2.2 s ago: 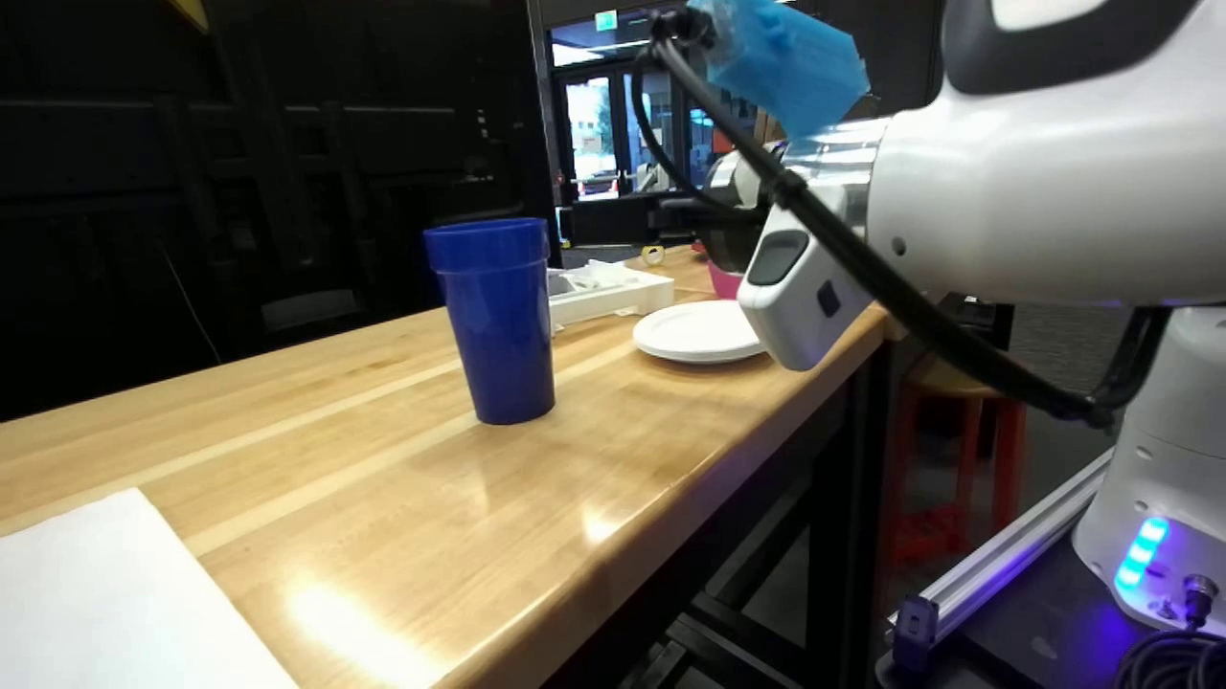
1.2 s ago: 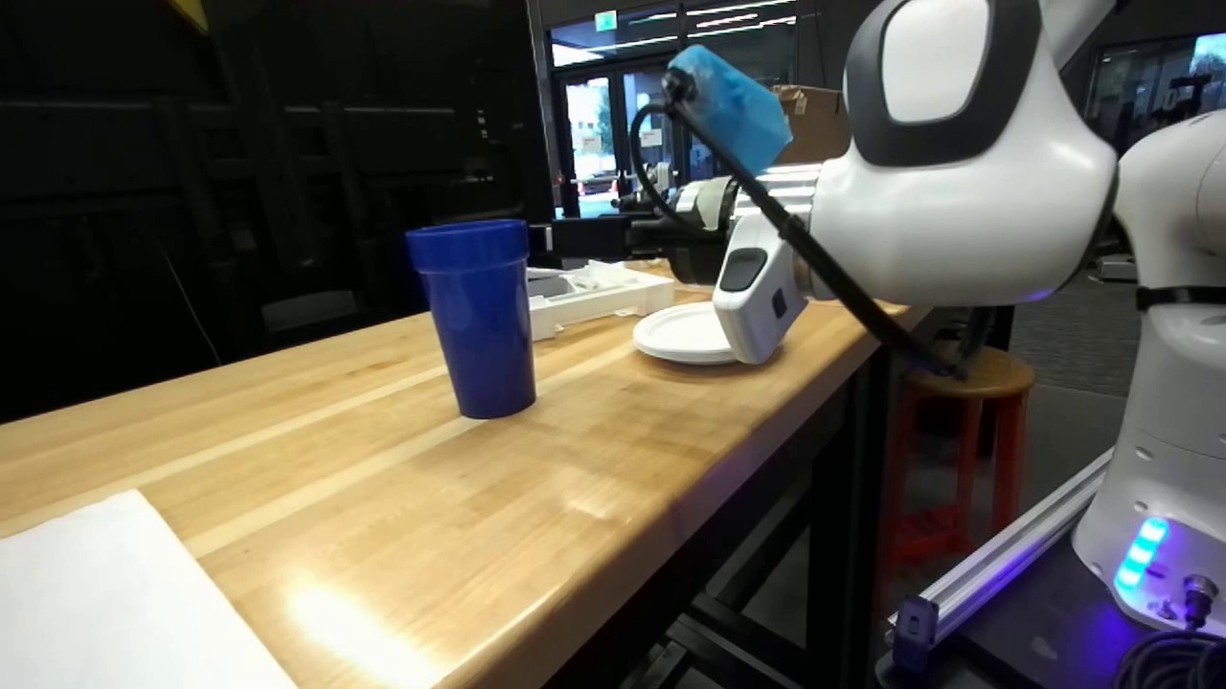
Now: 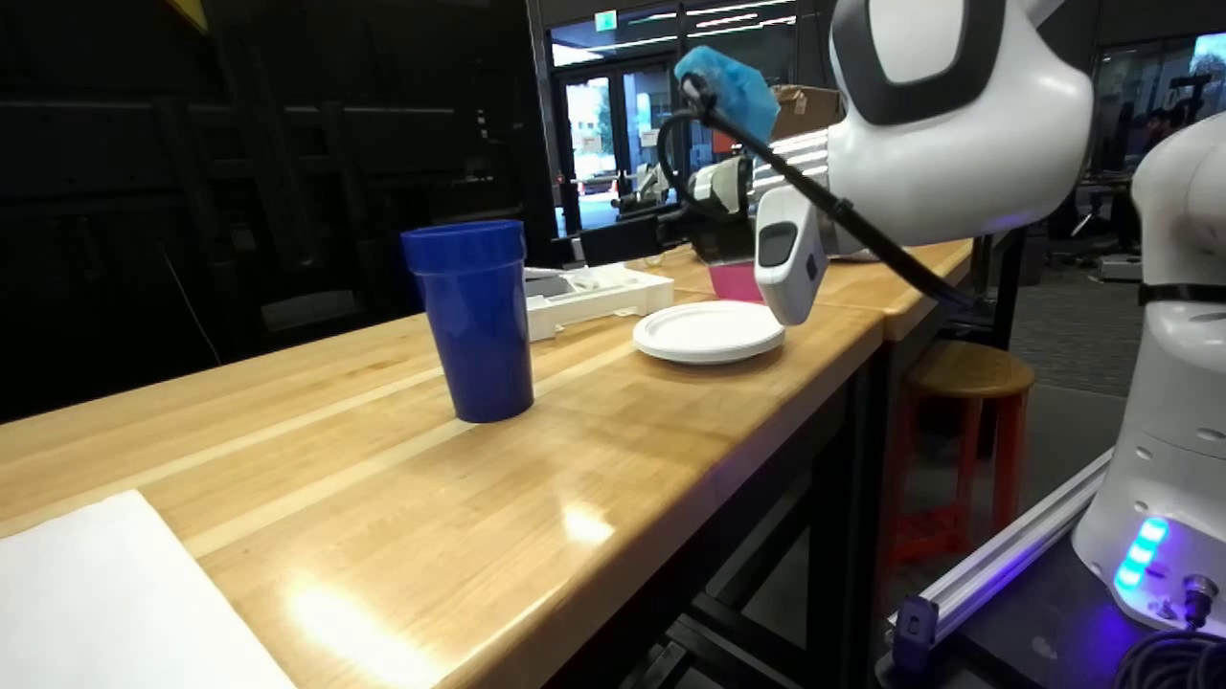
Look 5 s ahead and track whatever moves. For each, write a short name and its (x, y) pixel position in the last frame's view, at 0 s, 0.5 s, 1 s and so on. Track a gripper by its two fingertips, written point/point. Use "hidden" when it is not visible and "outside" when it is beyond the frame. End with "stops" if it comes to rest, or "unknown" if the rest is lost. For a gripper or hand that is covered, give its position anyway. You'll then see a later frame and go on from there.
gripper: (552, 253)/(601, 237) (559, 269)/(605, 247) (547, 304)/(590, 272) (536, 335)/(576, 296) (478, 363)/(527, 315) (477, 374)/(527, 329) (516, 381)/(561, 337) (492, 362)/(541, 321) (476, 353)/(528, 313) (472, 346)/(526, 307) (465, 342)/(520, 305)

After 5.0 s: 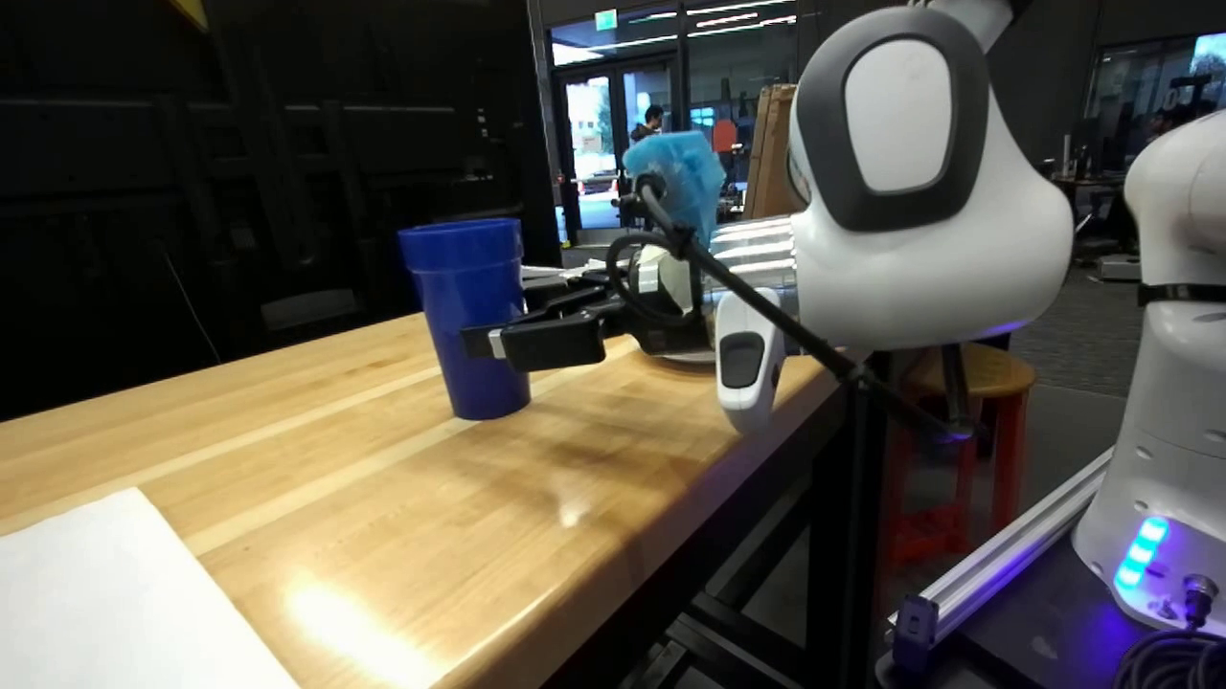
blue plastic cup: (471, 314) (441, 319) (425, 322) (410, 324) (387, 327) (356, 332) (337, 336) (321, 341) (322, 339) (351, 317) (379, 256)
gripper: (465, 342)/(520, 305) (427, 344)/(491, 308) (405, 334)/(474, 301) (388, 326)/(461, 295) (365, 344)/(442, 308) (319, 364)/(403, 323) (291, 374)/(380, 331) (271, 379)/(362, 335) (263, 377)/(346, 339) (317, 352)/(387, 320) (358, 305)/(423, 284)

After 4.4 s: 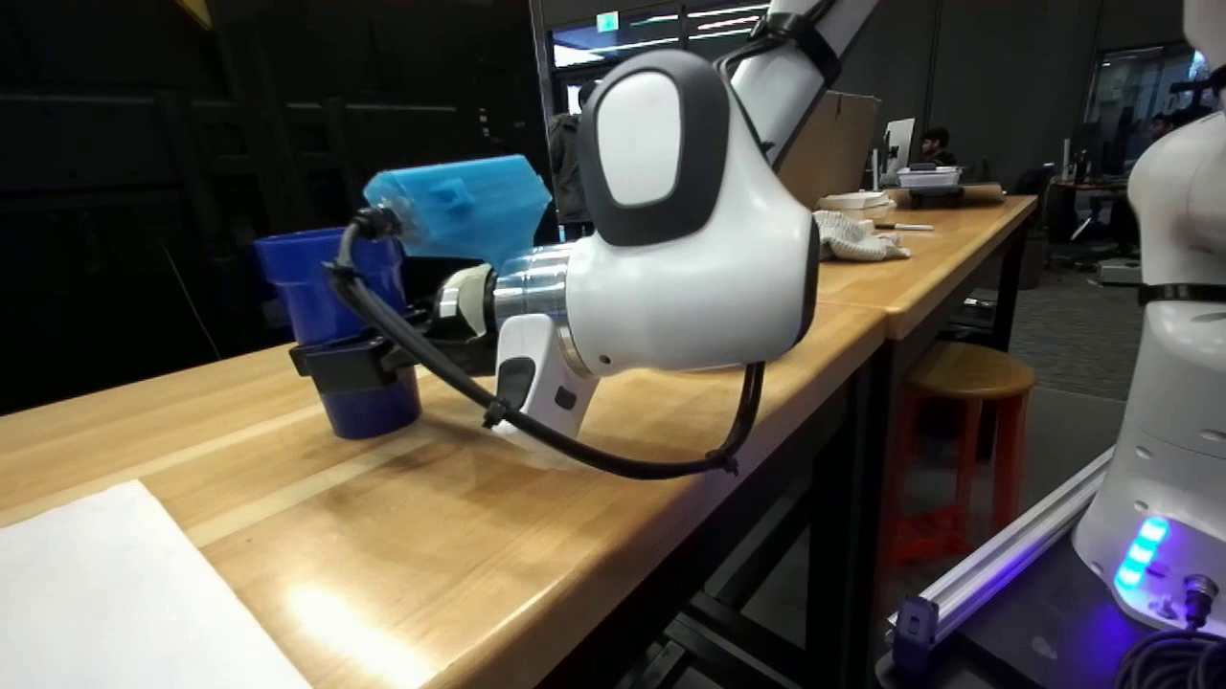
blue plastic cup: (345, 329) (374, 268) (395, 207) (403, 154) (451, 160) (504, 188) (524, 190) (542, 194) (553, 177) (564, 161) (578, 154)
gripper: (300, 359)/(374, 325) (355, 319)/(420, 295) (346, 221)/(419, 216) (346, 167)/(425, 176) (402, 174)/(477, 186) (461, 198)/(530, 216) (473, 192)/(540, 218) (499, 196)/(561, 225) (509, 160)/(572, 191) (526, 153)/(586, 183) (532, 156)/(591, 185)

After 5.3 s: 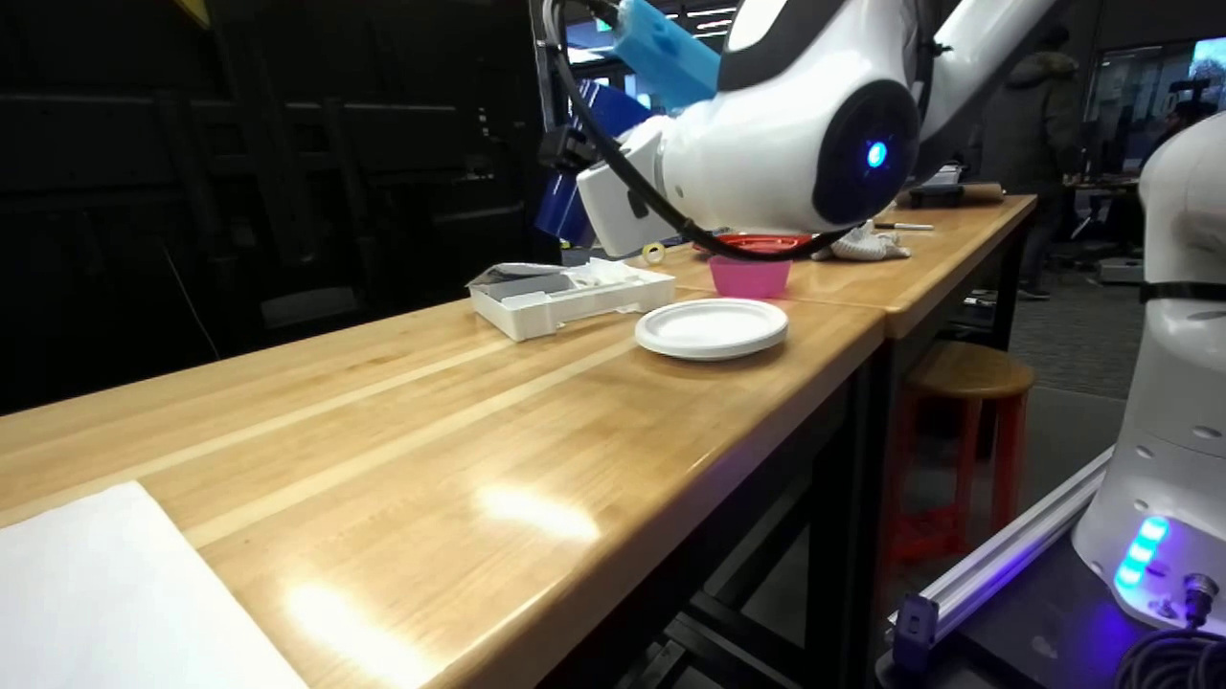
blue plastic cup: (588, 159) (623, 149) (632, 140) (634, 143) (640, 154) (649, 169) (667, 178) (670, 174) (677, 174) (675, 178) (671, 183)
gripper: (550, 166)/(607, 193) (584, 152)/(635, 177) (592, 144)/(643, 167) (593, 146)/(644, 169) (594, 159)/(643, 185) (613, 168)/(657, 200) (638, 172)/(678, 206) (640, 167)/(681, 201) (649, 169)/(687, 204) (640, 171)/(677, 207) (636, 172)/(673, 209)

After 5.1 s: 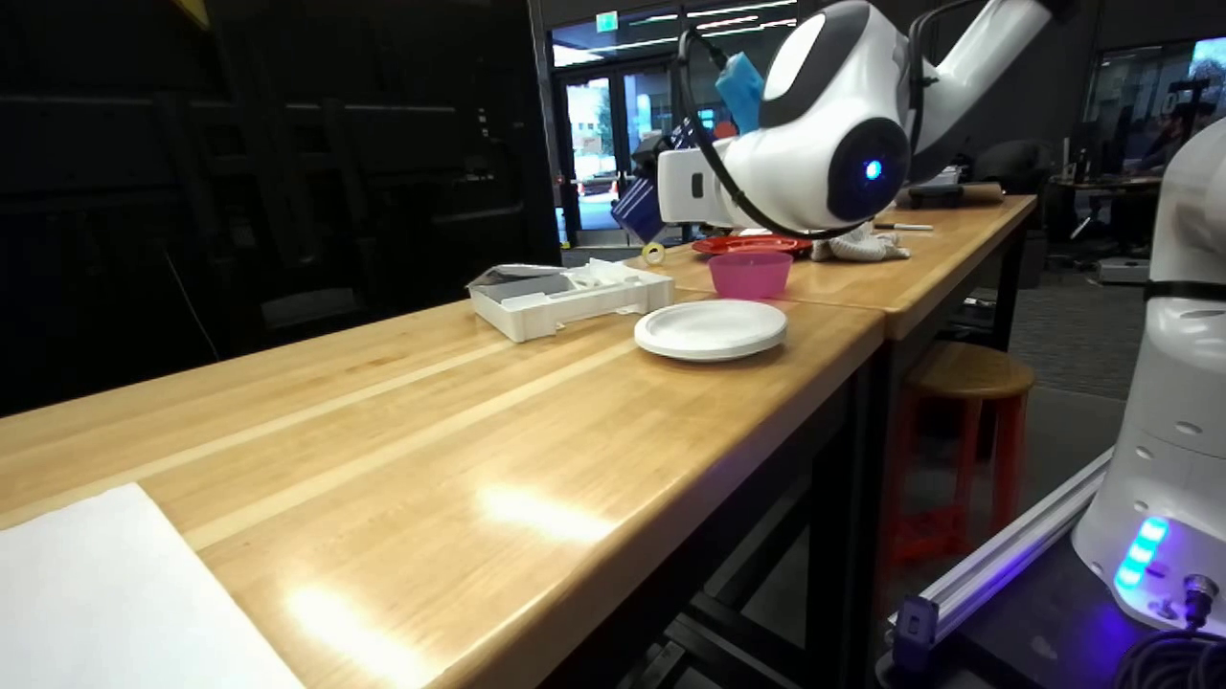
blue plastic cup: (670, 184) (673, 194) (678, 203) (681, 208) (680, 209) (677, 209) (673, 209) (669, 209) (665, 212) stops
gripper: (637, 173)/(673, 211) (638, 178)/(671, 220) (643, 190)/(673, 234) (649, 193)/(676, 239) (648, 195)/(674, 242) (643, 194)/(668, 242) (638, 191)/(660, 241) (632, 192)/(653, 243) (628, 193)/(647, 244) stops

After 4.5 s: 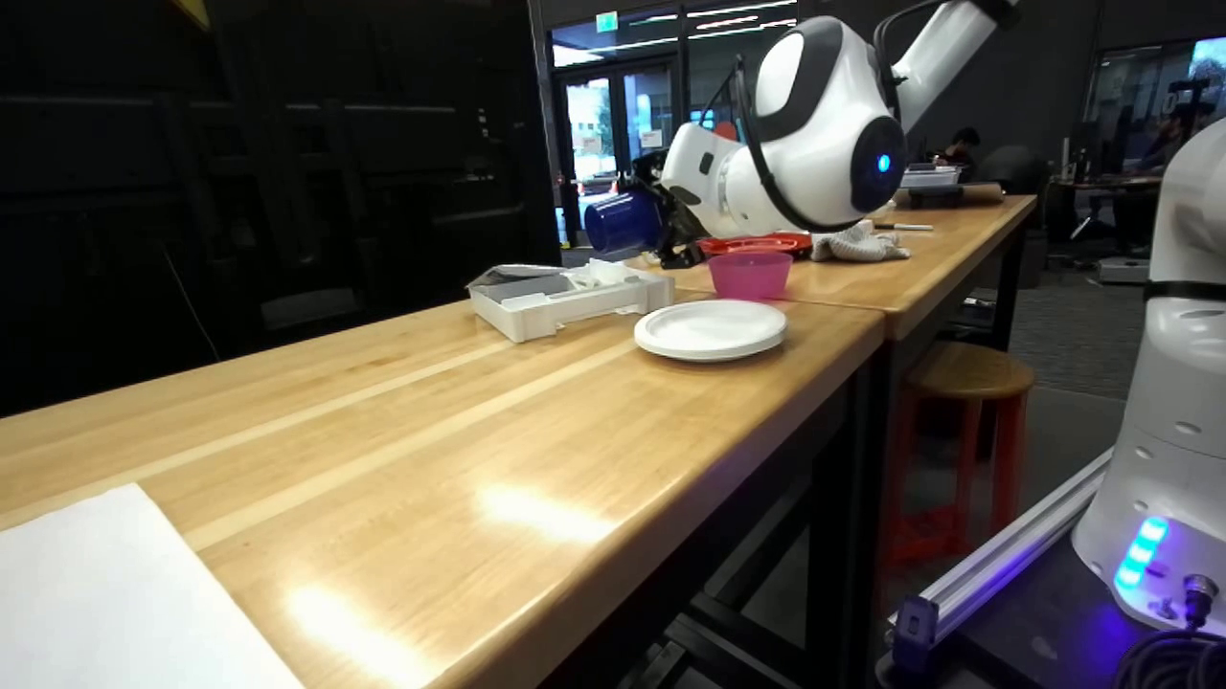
blue plastic cup: (661, 214) (662, 217) (662, 220) (664, 223) (671, 231) (675, 233) (678, 235) (682, 233) stops
gripper: (623, 193)/(639, 245) (624, 193)/(638, 246) (624, 196)/(639, 248) (626, 202)/(641, 254) (635, 210)/(648, 262) (640, 216)/(653, 268) (641, 215)/(652, 268) (648, 211)/(655, 264) stops

